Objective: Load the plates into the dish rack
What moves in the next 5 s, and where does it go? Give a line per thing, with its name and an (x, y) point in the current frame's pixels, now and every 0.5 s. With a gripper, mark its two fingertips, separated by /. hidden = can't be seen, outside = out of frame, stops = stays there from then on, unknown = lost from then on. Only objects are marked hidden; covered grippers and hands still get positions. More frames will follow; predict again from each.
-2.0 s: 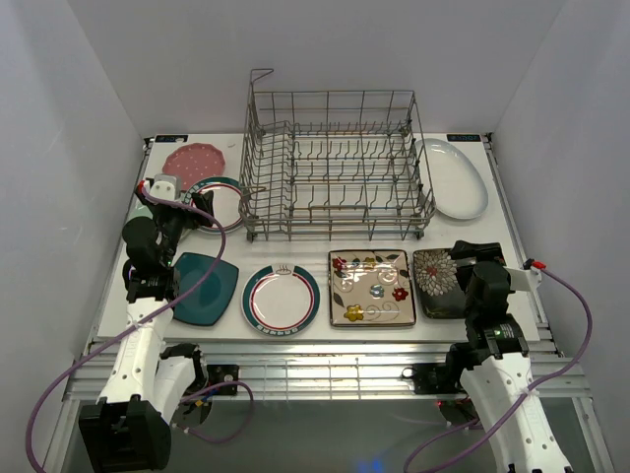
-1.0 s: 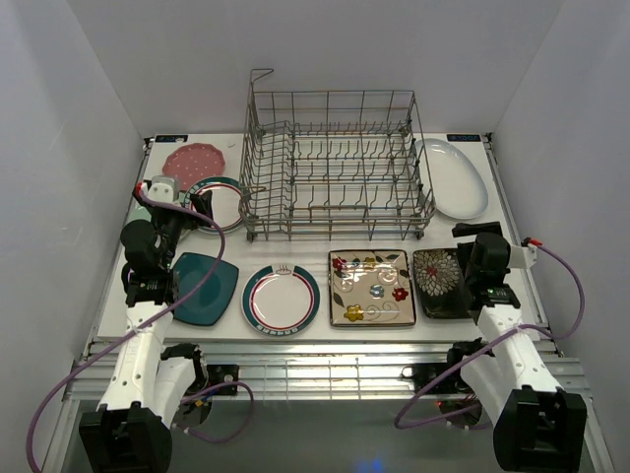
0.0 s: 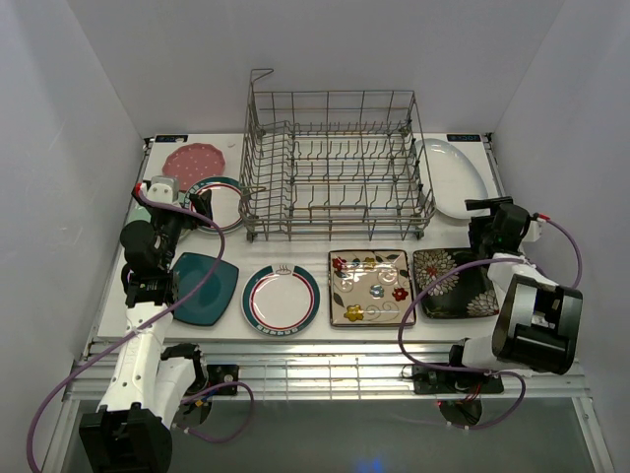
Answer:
white oval platter: (450, 178) (450, 178) (450, 178) (450, 178) (450, 178) (450, 178) (450, 178) (451, 180) (454, 183) (462, 187) (469, 191)
robot's left gripper: (172, 184)/(208, 189) (172, 184)/(208, 189) (172, 184)/(208, 189) (172, 184)/(208, 189) (172, 184)/(208, 189) (171, 183)/(207, 188) (171, 183)/(207, 188) (171, 183)/(207, 188) (171, 183)/(208, 189) (175, 183)/(211, 190) (189, 187)/(223, 199)
robot's right gripper: (469, 201)/(472, 230) (467, 200)/(469, 228) (466, 198)/(466, 223) (464, 199)/(464, 222) (464, 200)/(464, 217) (463, 204)/(463, 217) (462, 212)/(462, 216) (463, 215)/(463, 217) (467, 218)/(467, 220) (479, 219)/(480, 221) (494, 221)/(494, 223)

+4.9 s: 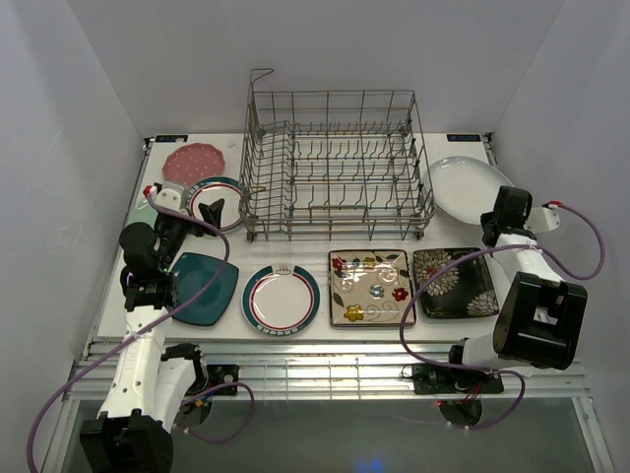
white oval platter: (469, 190) (473, 196) (477, 202) (475, 207) (474, 209) (473, 210) (473, 212) stops
robot's left gripper: (188, 187)/(222, 198) (209, 175)/(238, 196) (275, 171)/(299, 198) (333, 179)/(351, 211) (377, 195)/(385, 232) (417, 210)/(418, 247) (438, 219)/(435, 254) (457, 223)/(454, 257) (468, 237)/(464, 266) (471, 243)/(470, 257) (475, 247)/(475, 249)
robot's right gripper: (493, 221)/(493, 223) (503, 223)/(503, 225) (507, 227)/(508, 228) (511, 227)/(512, 229) stops

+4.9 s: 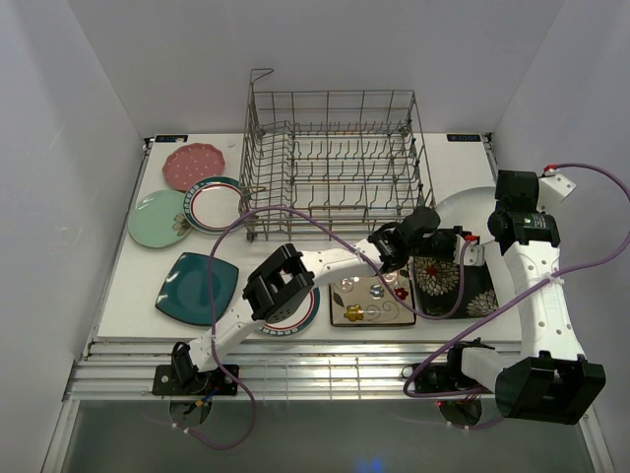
white oval platter: (476, 216) (478, 210) (483, 198) (492, 181) (496, 161) (494, 143) (470, 134) (445, 135) (435, 140) (431, 145) (428, 149)
robot's left gripper: (476, 244)/(475, 250) (481, 244)/(481, 244) (489, 234)/(489, 234) (496, 221)/(496, 221) (501, 205)/(501, 205) (502, 189)/(502, 189) (484, 174)/(484, 174) (456, 173)/(457, 173) (447, 172)/(448, 173) stops
robot's right gripper: (511, 229)/(513, 230) (518, 227)/(519, 228) (525, 214)/(526, 215) (531, 199)/(532, 200) (533, 181)/(535, 182) (531, 163)/(532, 163) (511, 145)/(512, 146) (477, 140)/(479, 140) (467, 139)/(469, 139) stops

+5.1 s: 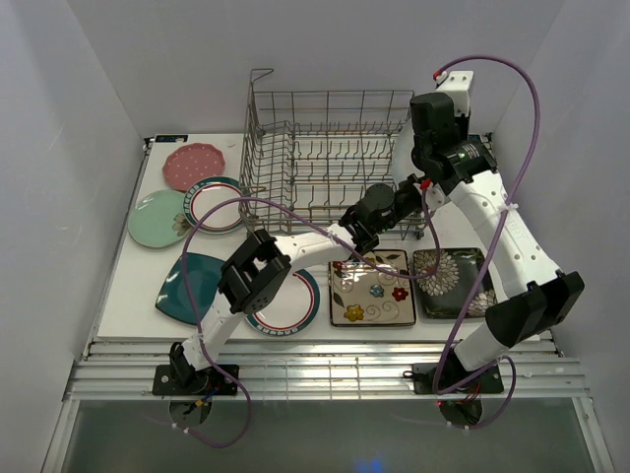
white oval platter: (426, 150) (420, 155) (417, 156) (409, 158) (406, 159) (406, 158) (408, 153) (417, 147) (421, 144) (417, 143) (414, 143)
round white plate with green and red rim: (216, 205) (216, 205) (215, 205) (214, 204) (212, 202) (215, 202) (218, 203) (223, 205) (227, 206) stops
robot's left gripper: (443, 175)/(443, 175) (439, 179)/(439, 179) (437, 178)/(437, 178) (432, 175)/(432, 175) (428, 176)/(429, 176) (425, 177)/(425, 178) (432, 171)/(433, 171) (446, 164)/(446, 165) (448, 163)/(448, 163) (446, 161)/(446, 162) (443, 160)/(443, 160)
robot's right gripper: (459, 138)/(460, 138) (453, 141)/(454, 141) (449, 139)/(450, 139) (438, 133)/(440, 133) (434, 134)/(436, 133) (431, 135)/(434, 134) (442, 126)/(444, 126) (458, 119)/(460, 119) (459, 117)/(460, 117) (454, 114)/(456, 113) (449, 110)/(450, 109)

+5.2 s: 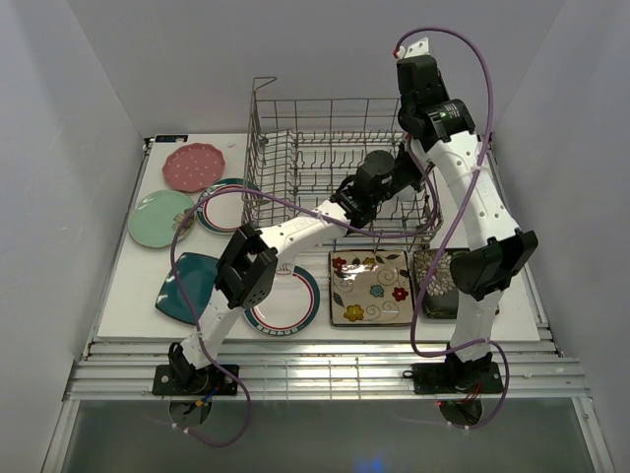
white oval platter: (413, 143) (417, 136) (418, 135) (418, 140) (418, 147) (415, 151) (414, 156) (413, 162) (412, 168) (414, 171) (416, 172)
robot's left gripper: (442, 158)/(442, 159) (444, 152)/(444, 152) (445, 153)/(446, 153) (449, 156)/(449, 156) (450, 163)/(450, 164) (445, 167)/(446, 167) (443, 170)/(443, 170) (436, 177)/(437, 177) (433, 181)/(434, 182) (434, 185)/(436, 188) (432, 191)/(445, 211)
robot's right gripper: (446, 107)/(447, 106) (451, 97)/(452, 97) (453, 96)/(454, 95) (456, 95)/(457, 95) (457, 103)/(458, 102) (448, 108)/(449, 107) (445, 112)/(446, 111) (437, 121)/(438, 121) (434, 128)/(436, 127) (440, 133)/(441, 132) (442, 130)/(445, 129)

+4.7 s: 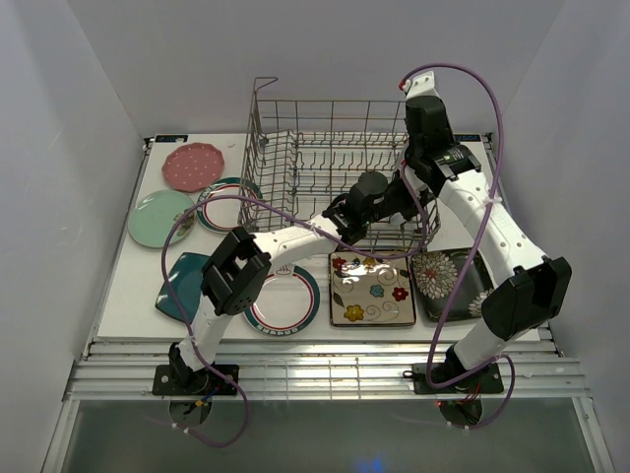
robot's left gripper: (433, 190)/(439, 199) (433, 192)/(448, 214) (434, 195)/(451, 222) (434, 195)/(451, 222) (433, 197)/(450, 225) (432, 193)/(450, 223) (435, 187)/(453, 217) (435, 186)/(453, 216) (427, 178)/(446, 206) (413, 162)/(433, 189) (372, 119)/(397, 145)
robot's right gripper: (443, 132)/(444, 132) (438, 128)/(445, 126) (427, 127)/(448, 122) (416, 127)/(455, 119) (413, 125)/(450, 116) (411, 126)/(448, 117) (411, 120)/(449, 113) (432, 82)/(476, 82) (470, 100)/(515, 110) (460, 129)/(502, 139) (450, 174)/(484, 183)

